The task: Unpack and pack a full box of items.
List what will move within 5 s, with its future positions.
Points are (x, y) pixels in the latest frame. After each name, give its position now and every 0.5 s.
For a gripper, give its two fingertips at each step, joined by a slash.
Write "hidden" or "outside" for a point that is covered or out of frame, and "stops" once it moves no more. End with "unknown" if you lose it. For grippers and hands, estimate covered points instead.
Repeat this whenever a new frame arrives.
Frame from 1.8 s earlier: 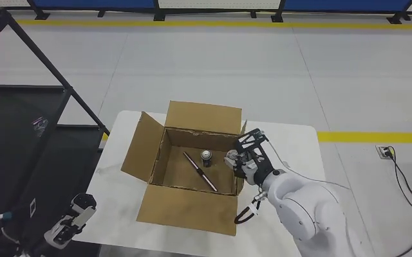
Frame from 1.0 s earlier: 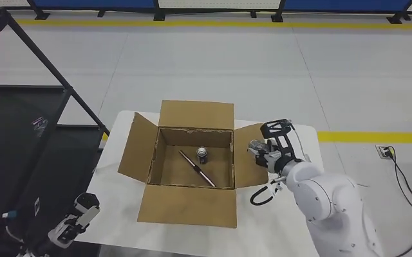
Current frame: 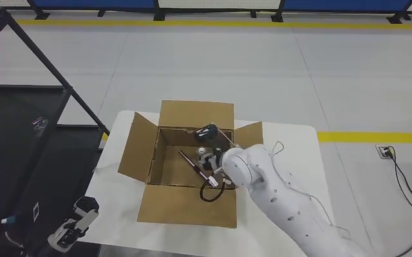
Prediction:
clear tape strip: (109, 167) (109, 167) (109, 167) (111, 167) (111, 167) (113, 167) (125, 163) (138, 160) (131, 163) stops
robot's left gripper: (91, 199)/(95, 213) (88, 199)/(91, 213) (88, 200)/(91, 214) (82, 198)/(85, 212) (82, 186)/(92, 194) (106, 165)/(124, 170) (135, 163)/(155, 172) (155, 167)/(175, 175) (156, 168)/(176, 171) (154, 169)/(173, 169) (152, 166)/(171, 168)
robot's right gripper: (201, 162)/(213, 156) (207, 169)/(219, 164) (203, 167)/(222, 160) (194, 160)/(225, 149) (198, 157)/(228, 143) (275, 146)/(281, 138) (278, 141)/(273, 146) (250, 149)/(244, 151) (219, 155)/(223, 152) (204, 164)/(217, 155) (204, 166)/(217, 155)

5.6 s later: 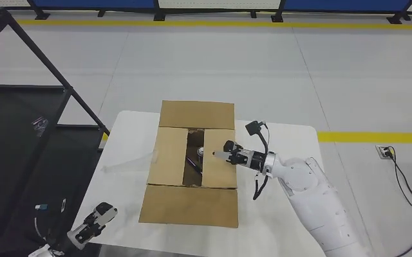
cardboard box: (192, 164) (192, 164) (193, 164) (191, 167) (187, 176) (186, 181) (186, 183) (187, 181) (187, 177) stops
clear tape strip: (129, 164) (129, 164) (129, 164) (127, 165) (124, 169) (123, 173) stops
robot's left gripper: (110, 206)/(115, 210) (138, 217)/(139, 212) (159, 210)/(158, 204) (157, 215)/(157, 215) (152, 228)/(152, 228) (149, 238)/(149, 238) (145, 233)/(140, 232) (142, 221)/(125, 226) (141, 191)/(132, 195) (154, 181)/(162, 180) (159, 177)/(171, 174)
robot's right gripper: (214, 154)/(226, 146) (222, 148)/(230, 143) (224, 142)/(232, 139) (228, 129)/(240, 130) (231, 122)/(243, 128) (223, 125)/(234, 133) (222, 122)/(228, 131) (228, 123)/(227, 131) (221, 139)/(222, 142) (215, 141)/(221, 148) (214, 149)/(219, 158)

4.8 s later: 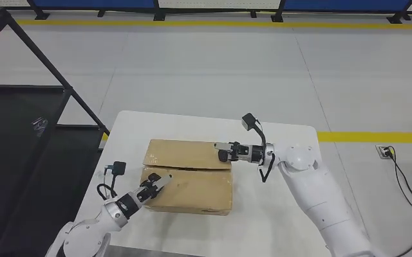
clear tape strip: (123, 173) (123, 173) (123, 173) (123, 173) (123, 173) (123, 173) (121, 173) (104, 162) (93, 156) (112, 157) (139, 161)
robot's left gripper: (158, 178)/(170, 176) (158, 176)/(172, 172) (148, 169)/(161, 166) (104, 185)/(109, 176) (110, 195)/(115, 179) (126, 184)/(118, 162) (128, 172)/(112, 151) (109, 156)/(85, 144) (107, 150)/(92, 144) (126, 148)/(117, 145) (147, 149)/(143, 146)
robot's right gripper: (216, 144)/(220, 153) (213, 154)/(218, 162) (209, 162)/(216, 169) stops

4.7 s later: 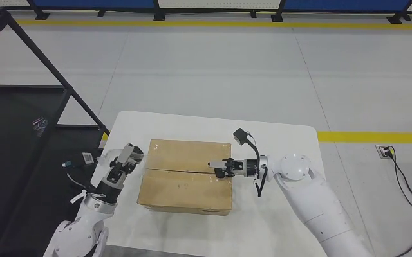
clear tape strip: (119, 158) (142, 163) (152, 168) (162, 176) (165, 181) stops
robot's left gripper: (136, 149)/(130, 146) (151, 148)/(149, 146) (158, 150)/(158, 147) (170, 149)/(173, 146) (168, 143)/(165, 139) (104, 145)/(77, 153) (96, 169)/(78, 173) (110, 175)/(99, 175) (106, 180)/(93, 180) (107, 183)/(94, 183) (104, 183)/(89, 183)
robot's right gripper: (210, 163)/(217, 170) (210, 163)/(217, 170) (215, 164)/(219, 167) (229, 171)/(230, 173) (226, 181)/(230, 179) (217, 186)/(227, 178) (202, 212)/(214, 181) (185, 238)/(201, 191) (183, 231)/(200, 185) (175, 208)/(185, 166) (169, 196)/(172, 173)

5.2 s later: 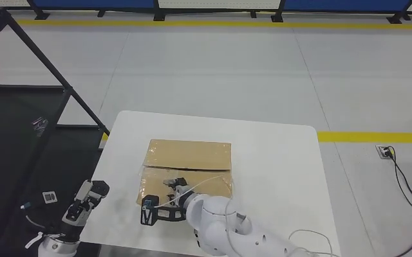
clear tape strip: (165, 182) (164, 182) (162, 179) (161, 176) (161, 176) (161, 178) (161, 180) (160, 182) (156, 182) (154, 181) (153, 180)
robot's left gripper: (102, 183)/(88, 182) (100, 183)/(83, 182) (100, 183)/(83, 183) (107, 183)/(92, 183) (124, 176)/(111, 177) (146, 169)/(133, 162) (149, 167)/(137, 158) (149, 167)/(137, 157) (140, 166)/(123, 156) (148, 168)/(137, 156) (131, 165)/(111, 156)
robot's right gripper: (169, 197)/(170, 177) (168, 188)/(168, 186) (166, 180)/(166, 180) (175, 172)/(175, 172) (177, 172)/(177, 172) (174, 173)/(174, 172) (171, 175)/(171, 174) (165, 178)/(166, 178) (159, 181)/(159, 180) (153, 183)/(153, 183) (159, 176)/(159, 176)

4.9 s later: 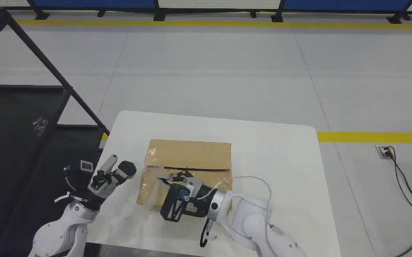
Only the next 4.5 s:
clear tape strip: (152, 181) (158, 177) (164, 175) (170, 173) (172, 173) stops
robot's left gripper: (133, 165)/(113, 156) (141, 164)/(123, 154) (148, 161)/(134, 149) (151, 161)/(140, 148) (154, 163)/(145, 149) stops
robot's right gripper: (158, 177)/(158, 177) (167, 170)/(168, 169) (176, 167)/(177, 166) (182, 165)/(182, 165) (184, 164)/(184, 164) (185, 175)/(196, 159) (190, 178)/(201, 162) (174, 195)/(189, 169) (174, 188)/(174, 188) (185, 188)/(185, 188)

